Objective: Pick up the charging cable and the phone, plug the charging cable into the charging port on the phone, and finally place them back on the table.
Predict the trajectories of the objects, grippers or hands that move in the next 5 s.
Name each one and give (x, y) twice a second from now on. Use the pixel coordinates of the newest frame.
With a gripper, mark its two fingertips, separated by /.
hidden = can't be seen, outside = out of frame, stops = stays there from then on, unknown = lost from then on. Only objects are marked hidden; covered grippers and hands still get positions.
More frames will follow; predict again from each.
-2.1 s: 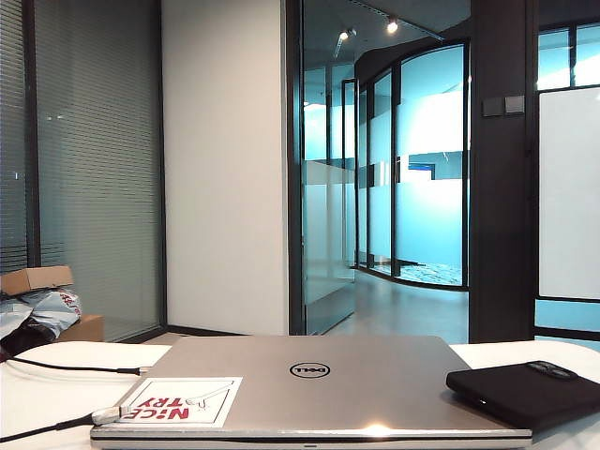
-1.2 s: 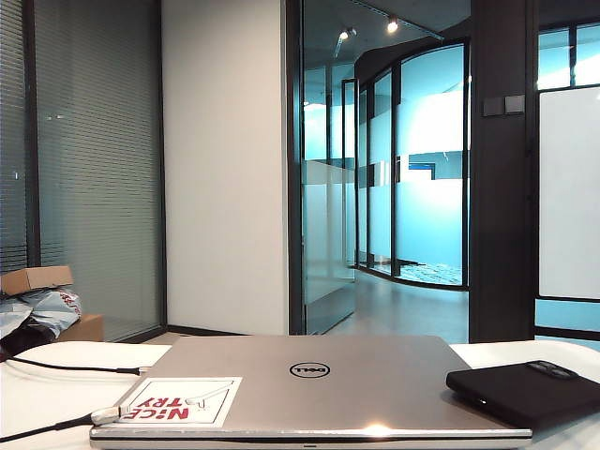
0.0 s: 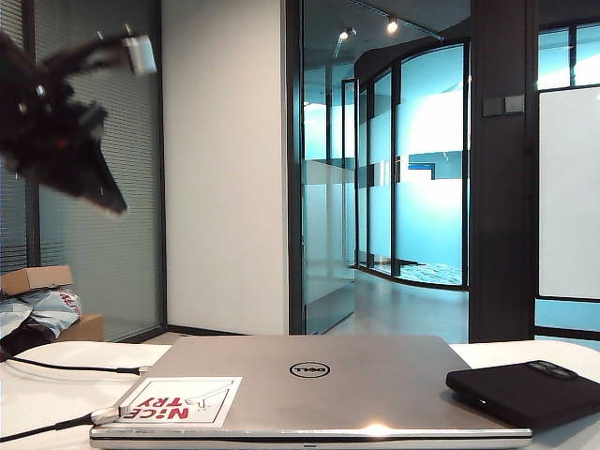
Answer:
black charging cable: (69, 424) (69, 424) (69, 424) (69, 424) (69, 424) (69, 424) (69, 424) (69, 424) (69, 424) (69, 424) (74, 405)
robot's left gripper: (124, 217)/(127, 218) (59, 346)/(72, 359) (52, 349)/(54, 392) (39, 386)/(36, 434) (24, 427)/outside (26, 426)/outside (49, 402)/outside (62, 415)/outside (73, 417)/outside (82, 421)/outside (83, 436)/(83, 441)

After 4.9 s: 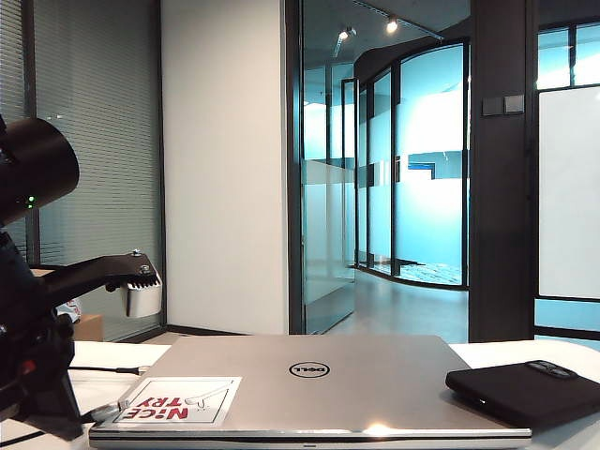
black charging cable: (69, 424) (90, 343) (111, 254) (150, 206) (159, 201) (158, 211) stops
robot's left gripper: (82, 434)/(82, 442) (134, 330)/(136, 334) (174, 209)/(178, 209) (276, 117)/(281, 112) (291, 115)/(296, 110) (287, 128)/(293, 122) stops
robot's right gripper: outside outside outside (535, 14)/(537, 15) (570, 113)/(573, 115) (545, 205)/outside (542, 239)/outside (579, 283)/outside (570, 326)/outside (556, 350)/outside (531, 336)/(576, 426)

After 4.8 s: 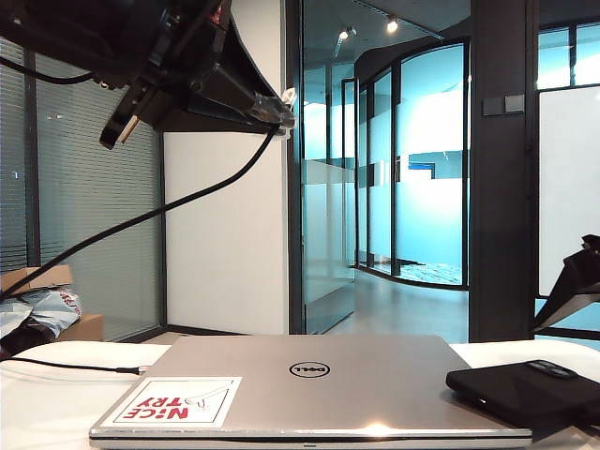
black charging cable: (157, 212) (157, 212) (157, 212) (157, 212) (157, 212) (157, 213) (157, 213) (157, 213) (157, 213) (155, 236) (154, 279)
black phone: (532, 392) (521, 386) (515, 377) (506, 360) (516, 304) (574, 290) (592, 367) (591, 397) (590, 398) (574, 385) (476, 299)
robot's left gripper: (288, 126)/(294, 121) (288, 126)/(294, 121) (288, 126)/(294, 121) (288, 126)/(294, 121) (288, 127)/(294, 121) (287, 129)/(293, 123) (287, 129)/(293, 123) (287, 129)/(293, 123) (287, 129)/(293, 123) (278, 158)/(284, 153) (255, 220)/(261, 215)
robot's right gripper: (536, 338)/(583, 431) (519, 336)/(560, 426) (528, 360)/(556, 419) (538, 368)/(542, 377) (539, 274)/(544, 281) outside outside outside outside outside (468, 293)/(474, 299)

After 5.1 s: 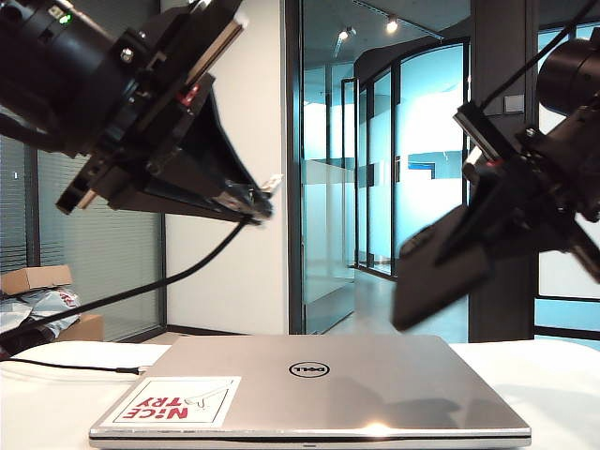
black charging cable: (155, 285) (182, 327) (199, 325) (202, 393) (202, 396) stops
black phone: (440, 267) (405, 233) (394, 199) (370, 215) (382, 246) (375, 246) (372, 247) (370, 240) stops
robot's left gripper: (265, 218)/(272, 214) (334, 271)/(343, 265) (365, 232)/(373, 223) (359, 308)/(367, 301) (356, 311)/(365, 304) stops
robot's right gripper: (438, 268)/(443, 274) (396, 212)/(398, 219) (383, 192)/(384, 200) (369, 211)/(371, 219) (378, 245)/(381, 253) (366, 244)/(369, 252) (367, 245)/(370, 253) (364, 236)/(367, 244) stops

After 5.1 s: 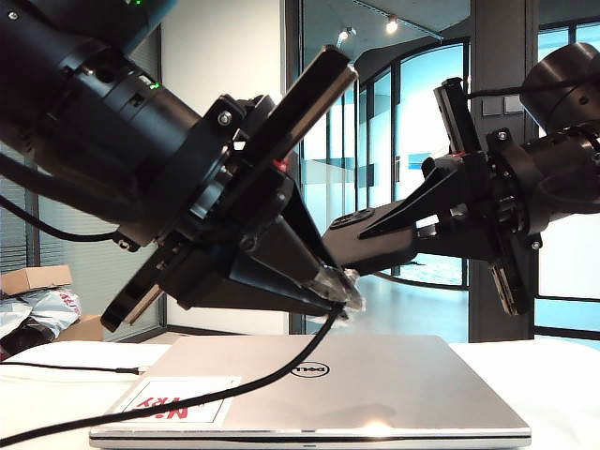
black charging cable: (202, 399) (203, 400) (211, 415) (235, 403) (289, 432) (279, 446) (143, 431) (102, 420) stops
black phone: (369, 240) (363, 246) (362, 257) (427, 258) (535, 262) (566, 316) (567, 357) (570, 393) (570, 398) stops
robot's left gripper: (356, 313)/(365, 305) (339, 308)/(347, 301) (332, 292)/(361, 266) (356, 169)/(361, 165) (313, 115)/(319, 111) (287, 118)/(292, 114) (287, 118)/(292, 114) (287, 118)/(292, 114) (259, 85)/(264, 81) (220, 78)/(225, 74) (220, 119)/(224, 116)
robot's right gripper: (361, 242)/(364, 250) (354, 241)/(357, 248) (362, 254)/(365, 261) (418, 261)/(422, 267) (540, 249)/(546, 253) (573, 319)/(580, 322) (580, 374)/(587, 377) (597, 361)/outside outside outside outside

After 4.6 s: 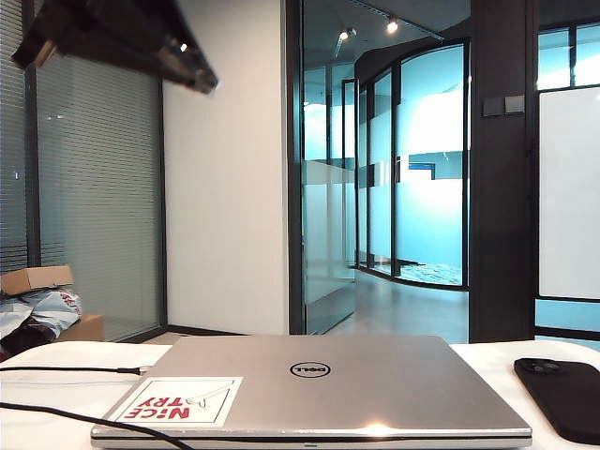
robot's left gripper: (211, 92)/(215, 88) (222, 121)/(226, 118) (220, 94)/(225, 91) (47, 39)/(51, 37) outside outside outside outside stops

